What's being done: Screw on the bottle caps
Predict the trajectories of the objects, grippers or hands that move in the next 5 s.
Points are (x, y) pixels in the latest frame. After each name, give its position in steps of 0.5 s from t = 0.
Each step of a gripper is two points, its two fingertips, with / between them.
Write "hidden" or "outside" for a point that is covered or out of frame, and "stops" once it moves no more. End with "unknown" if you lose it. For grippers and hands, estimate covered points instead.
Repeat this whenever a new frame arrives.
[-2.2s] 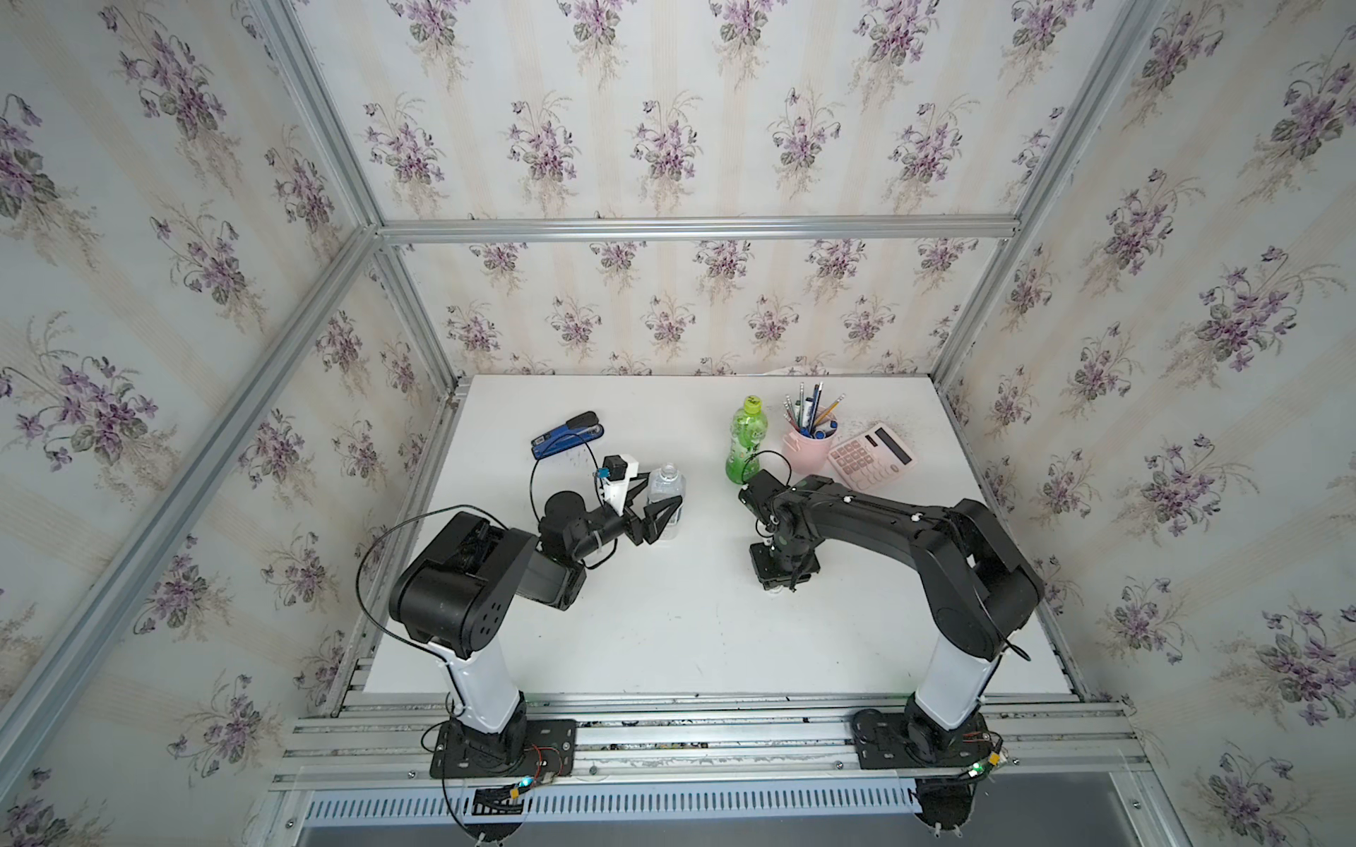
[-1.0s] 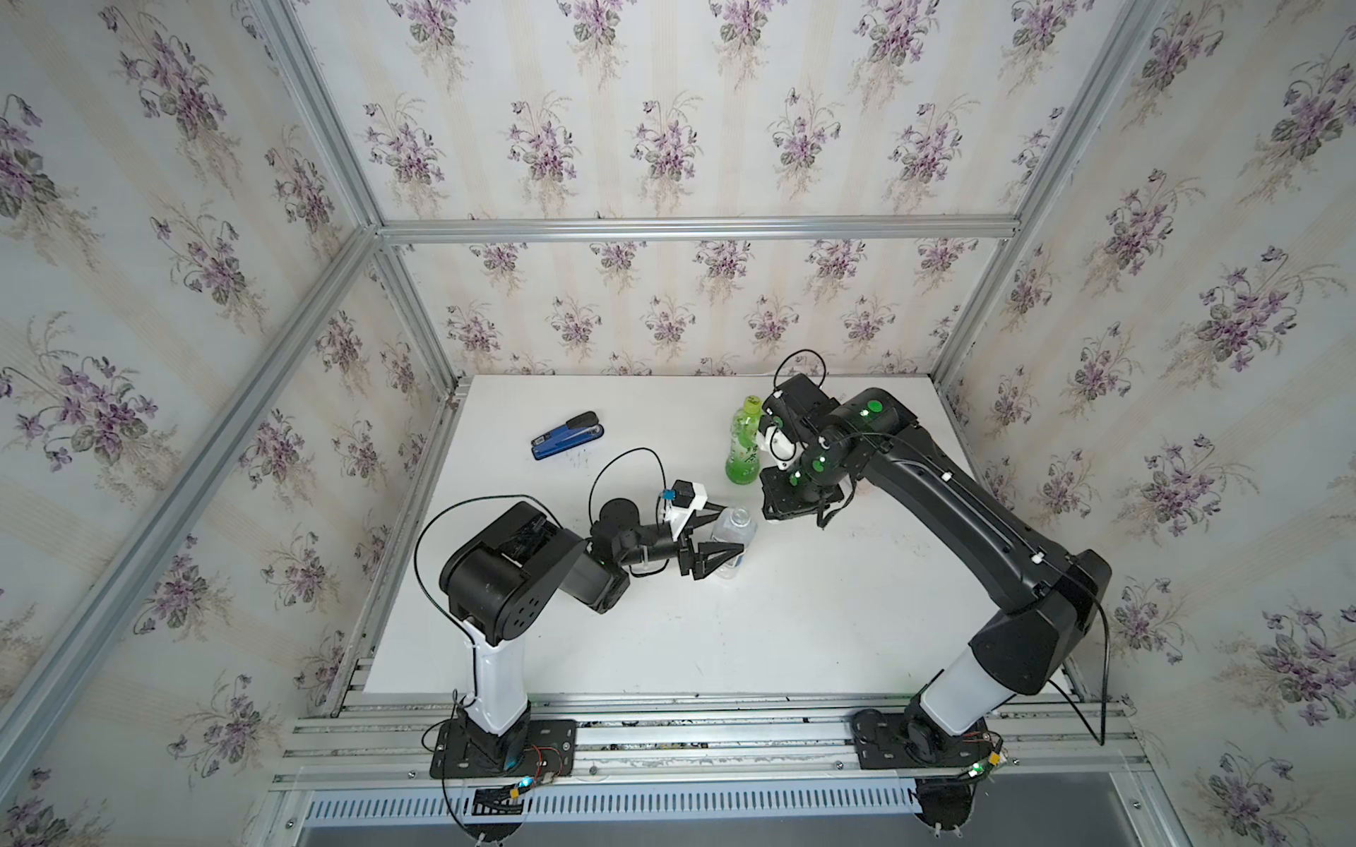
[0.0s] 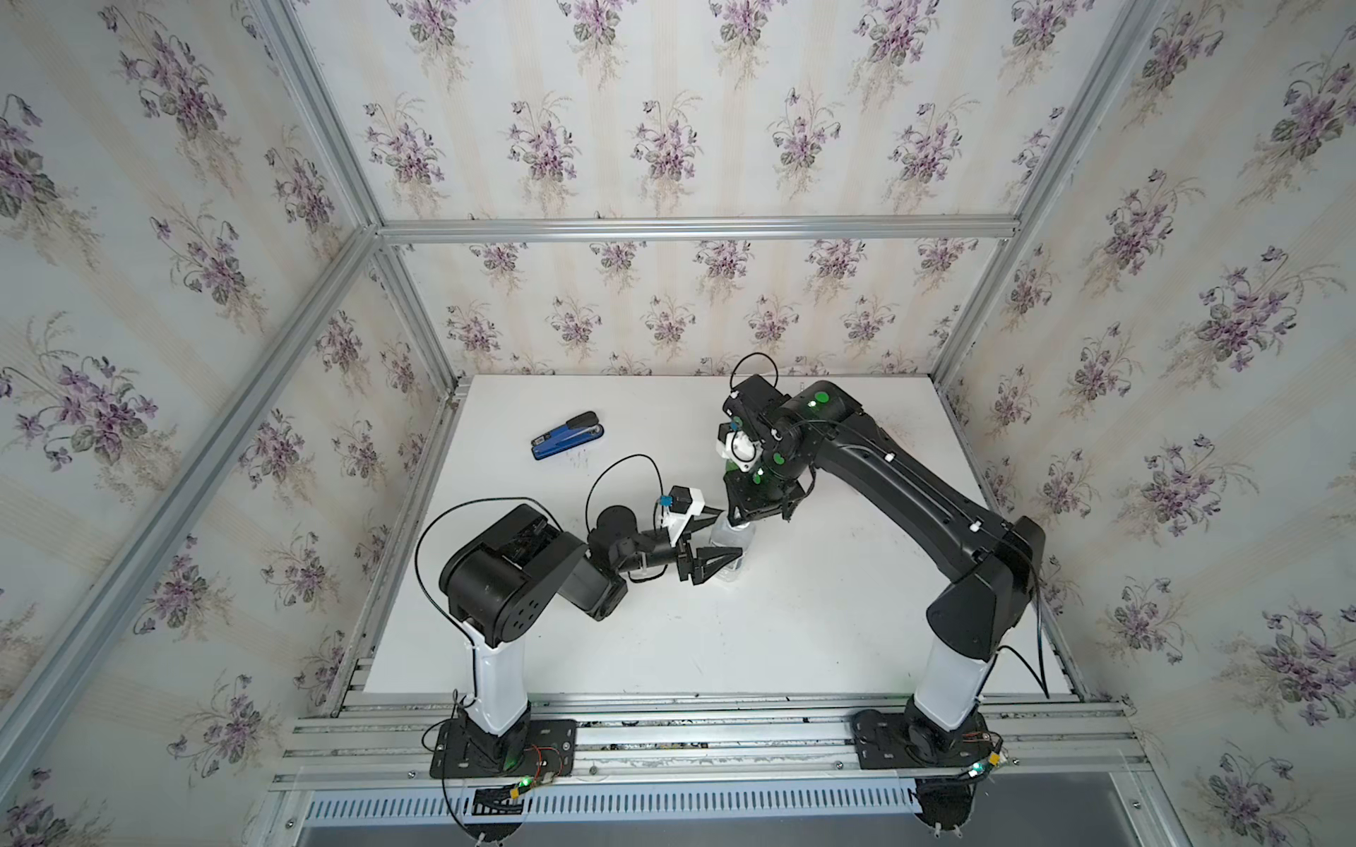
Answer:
robot's right gripper: (733, 521)/(749, 516) (727, 515)/(743, 510) (727, 512)/(743, 508) (726, 515)/(742, 509) (728, 512)/(743, 505) (726, 514)/(742, 508) (726, 514)/(741, 507) (722, 522)/(748, 510) (733, 502)/(774, 488) (729, 504)/(763, 484) (718, 495)/(738, 483)

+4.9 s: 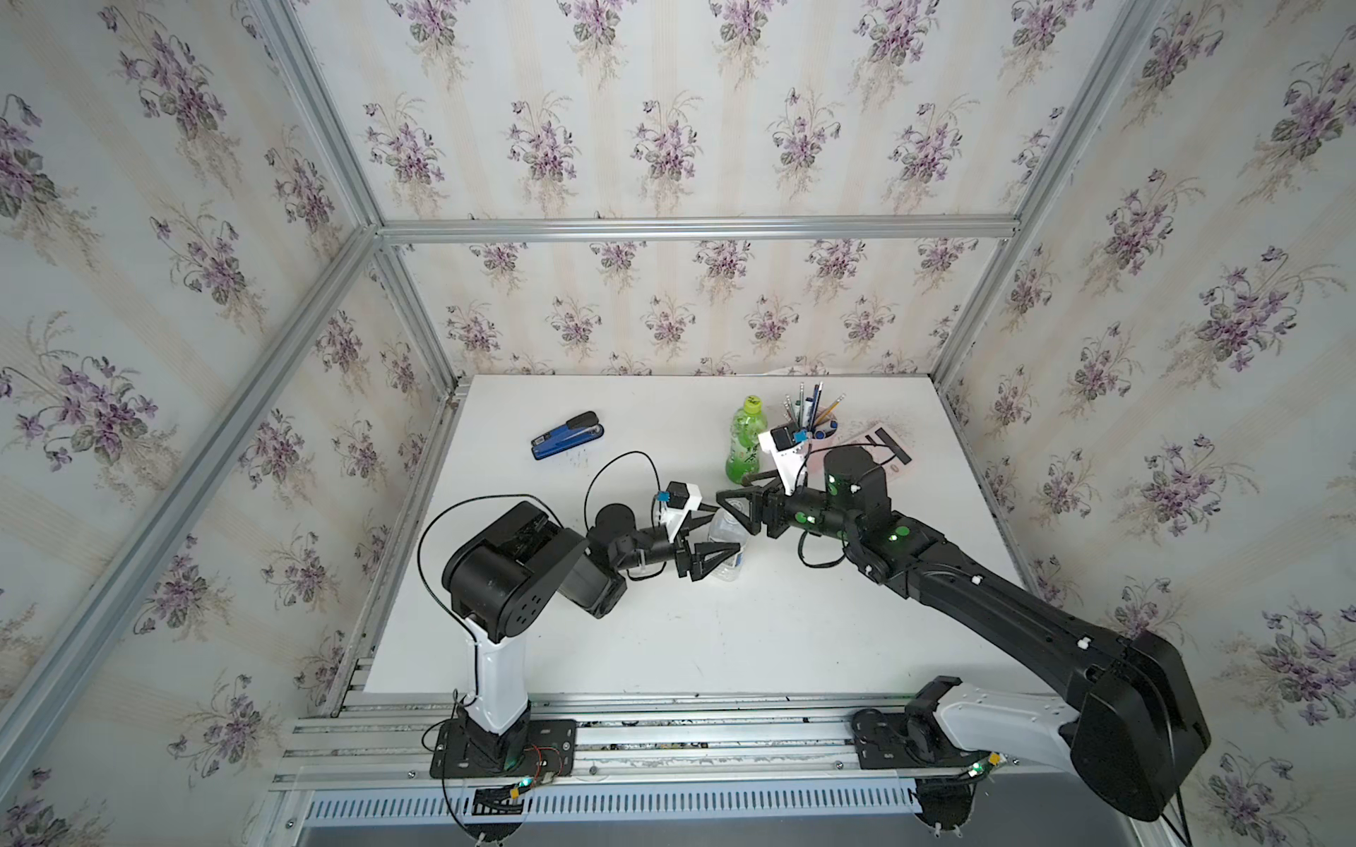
robot's right gripper: (718, 496)/(741, 481) (721, 493)/(735, 485) (724, 498)/(734, 493) (729, 502)/(738, 497) (734, 505)/(742, 502) (734, 517)/(744, 512) (738, 512)/(749, 506) (717, 492)/(727, 486) stops

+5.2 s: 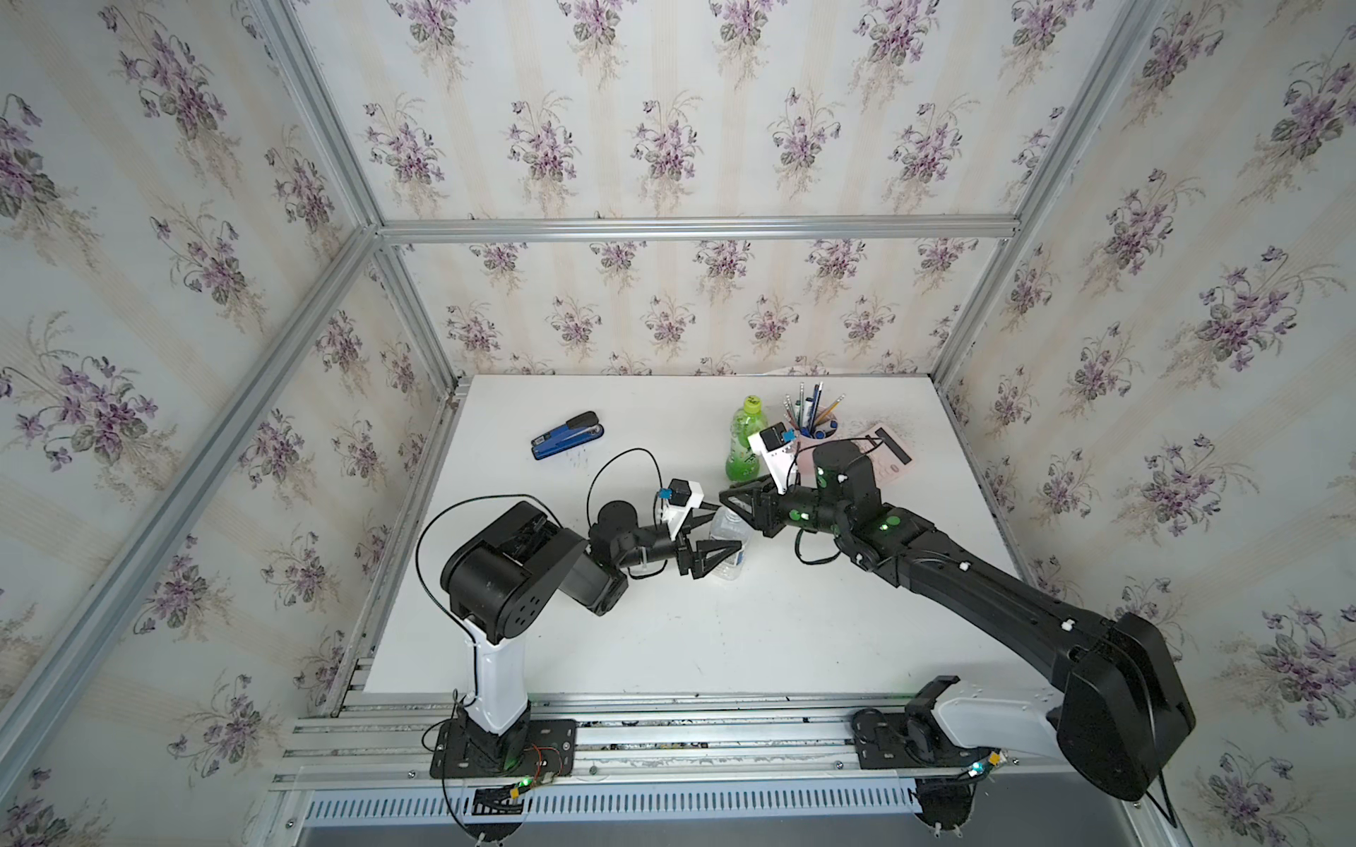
robot's right gripper: (721, 496)/(730, 490) (723, 500)/(732, 493) (725, 498)/(730, 494) (725, 503)/(730, 500) (726, 486)/(734, 481) (728, 496)/(734, 492) (734, 501)/(739, 498) (739, 523)/(746, 518) (733, 517)/(758, 498) (712, 509)/(735, 486) (715, 522)/(735, 497)

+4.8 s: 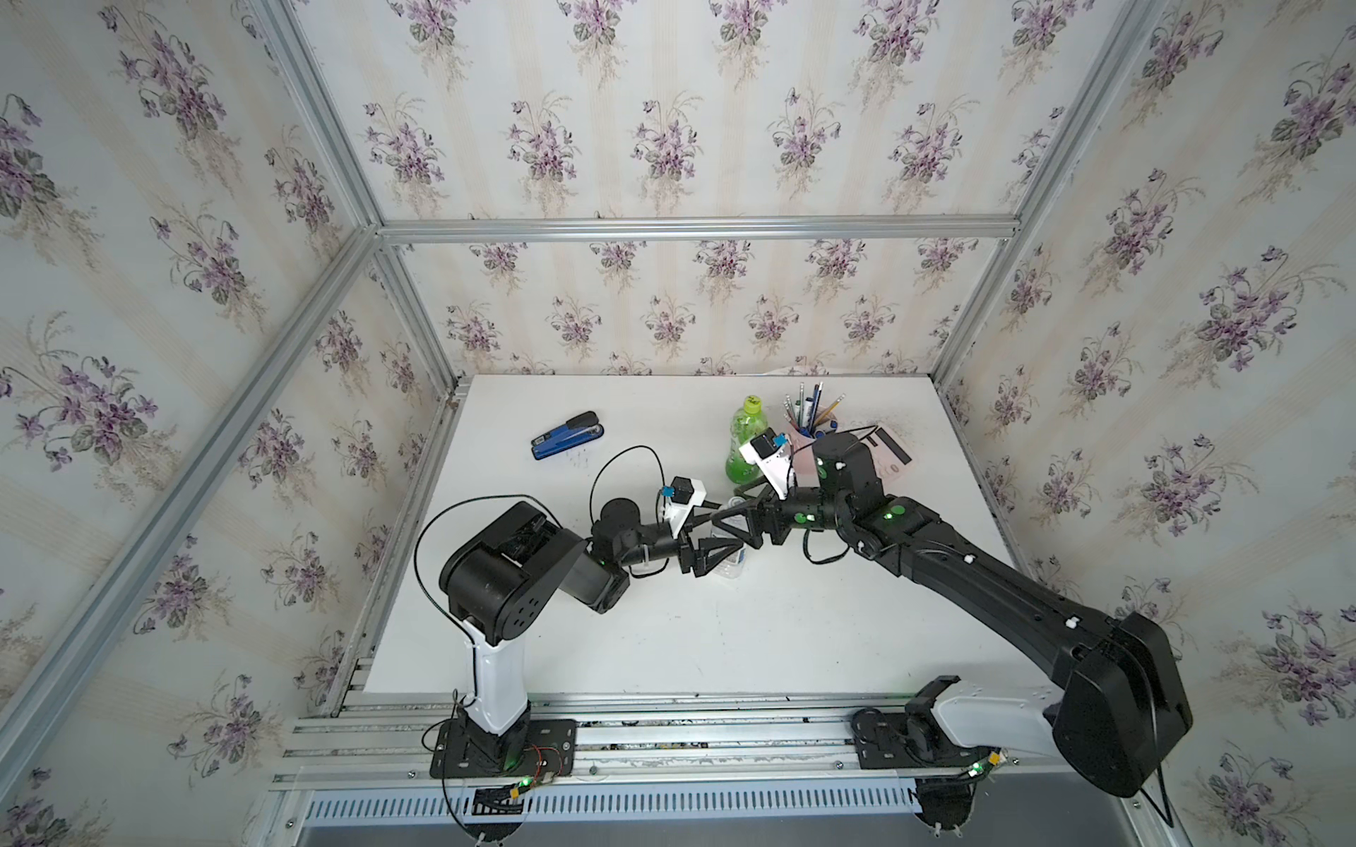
robot's right gripper: (713, 519)/(734, 495) (718, 523)/(738, 499) (724, 531)/(745, 506) (731, 555)/(746, 529) (760, 519)/(780, 483) (749, 528)/(750, 496) (736, 524)/(739, 488) (741, 532)/(744, 498) (749, 545)/(754, 512) (744, 524)/(751, 489) (737, 518)/(743, 489)

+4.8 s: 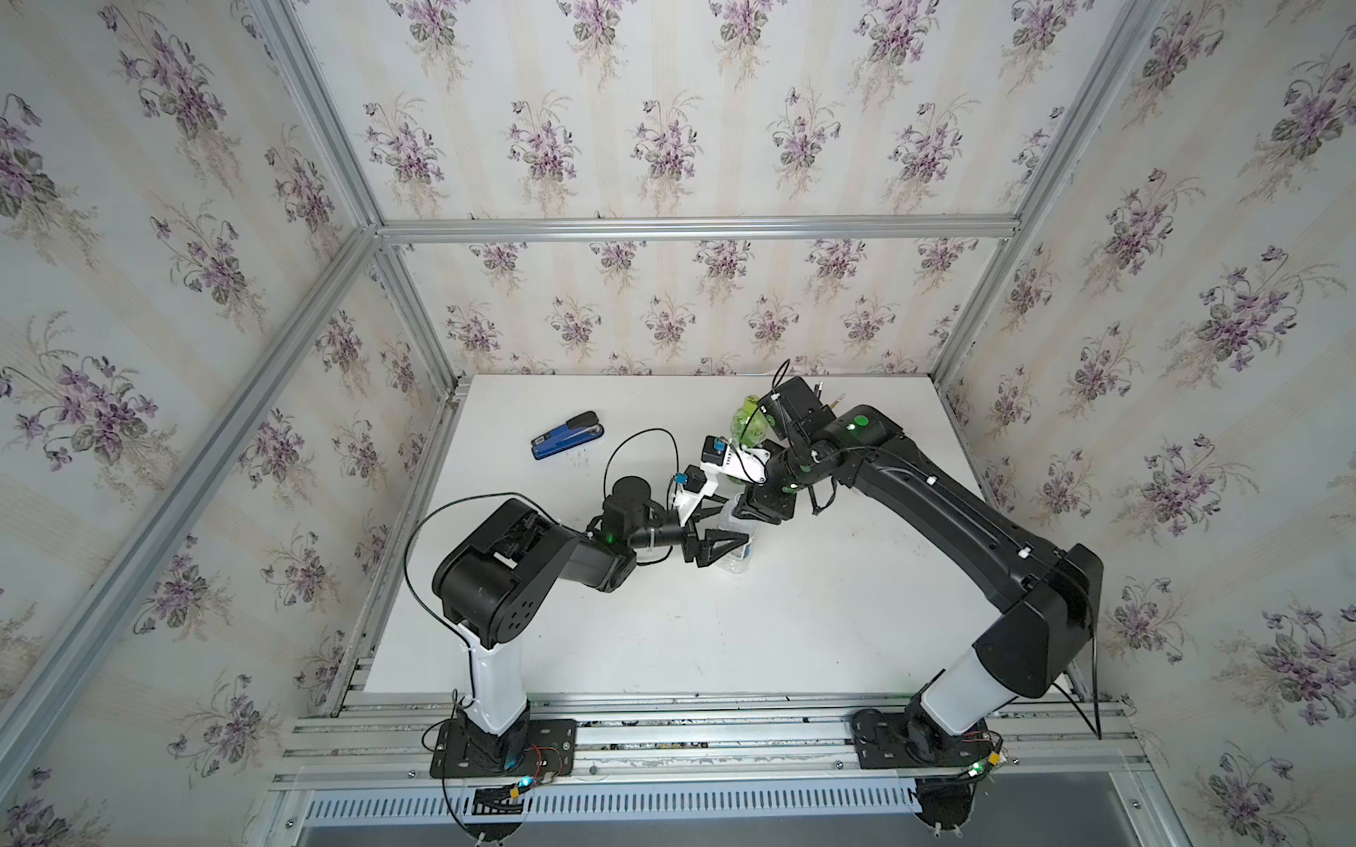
clear plastic bottle: (733, 529) (733, 529) (733, 546) (733, 548) (733, 551) (720, 548) (710, 549) (707, 556) stops
white bottle cap: hidden hidden hidden hidden (752, 525) (746, 524) (742, 523) hidden hidden hidden (738, 550)
robot's left gripper: (733, 507)/(745, 540) (733, 507)/(746, 541) (720, 531)/(743, 567) (722, 519)/(755, 562) (733, 521)/(758, 560) (722, 521)/(739, 552) (712, 533)/(723, 566) stops
robot's right gripper: (737, 515)/(744, 484) (737, 521)/(744, 496) (738, 516)/(746, 503) (745, 513)/(759, 507) (740, 516)/(753, 511) (734, 511)/(756, 495) (763, 543)/(764, 499) (754, 553)/(743, 519) (752, 553)/(741, 528) (743, 547)/(739, 532) (710, 552)/(721, 547)

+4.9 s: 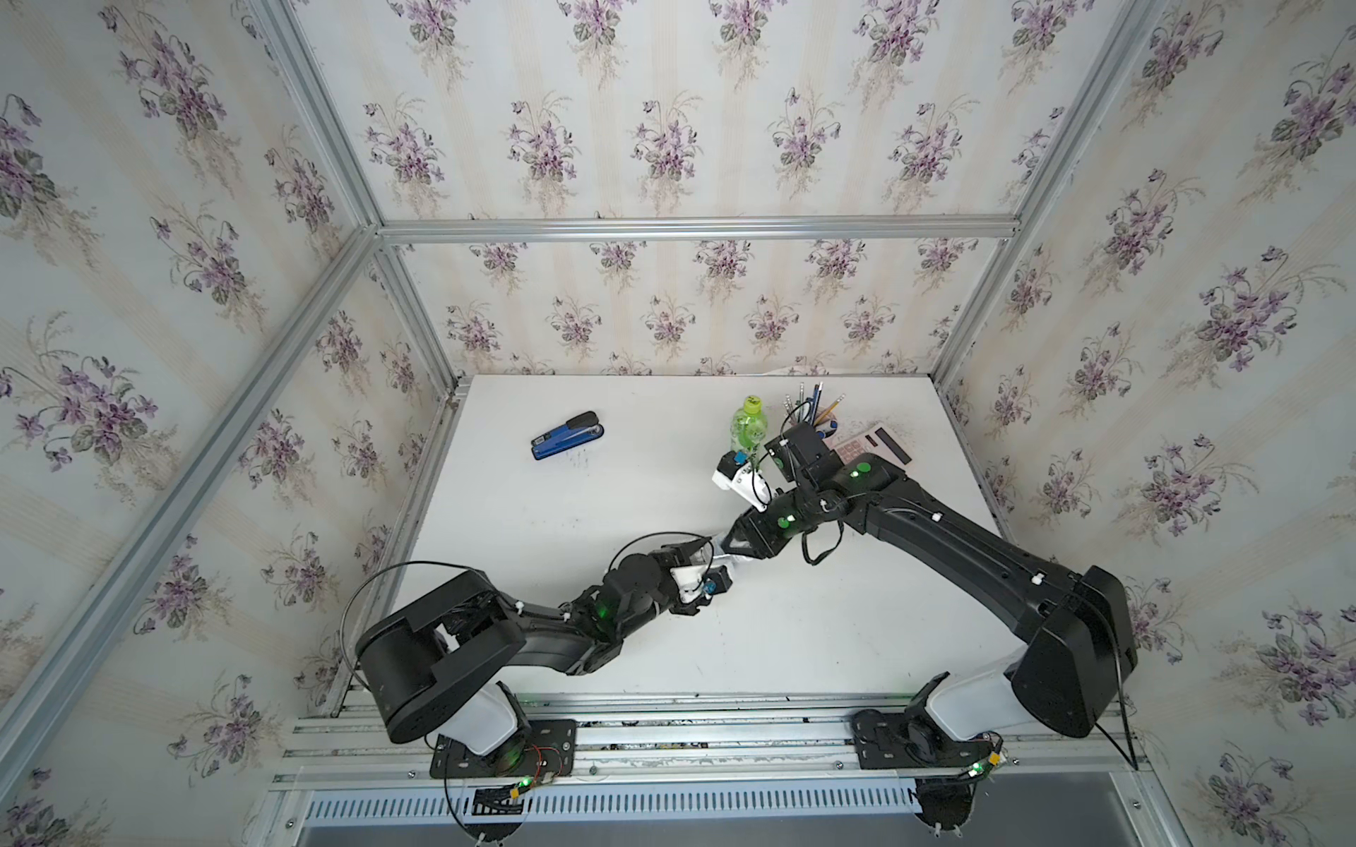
clear plastic bottle: (703, 570) (714, 538) (701, 537) (689, 536) (686, 537) (686, 538) (685, 540) (687, 531) (692, 512) (676, 491) (681, 519)
white bottle cap: (735, 555) (750, 529) (739, 527) (729, 526) (725, 525) hidden hidden hidden (733, 506) (711, 479) (717, 508)
robot's left gripper: (710, 539)/(722, 569) (712, 518)/(726, 546) (697, 499)/(711, 531) (693, 516)/(701, 551) (692, 520)/(698, 555) (694, 520)/(700, 555) (695, 520)/(701, 556) (683, 512)/(693, 544) (693, 497)/(701, 522) (677, 473)/(689, 501) (687, 509)/(693, 543)
robot's right gripper: (723, 551)/(733, 541) (742, 485)/(765, 488) (765, 496)/(807, 464) (751, 516)/(756, 474) (737, 533)/(734, 509) (736, 537)/(732, 515) (734, 535)/(731, 518) (720, 528)/(724, 514) (731, 507)/(738, 513) (744, 481)/(764, 475) (750, 521)/(749, 484)

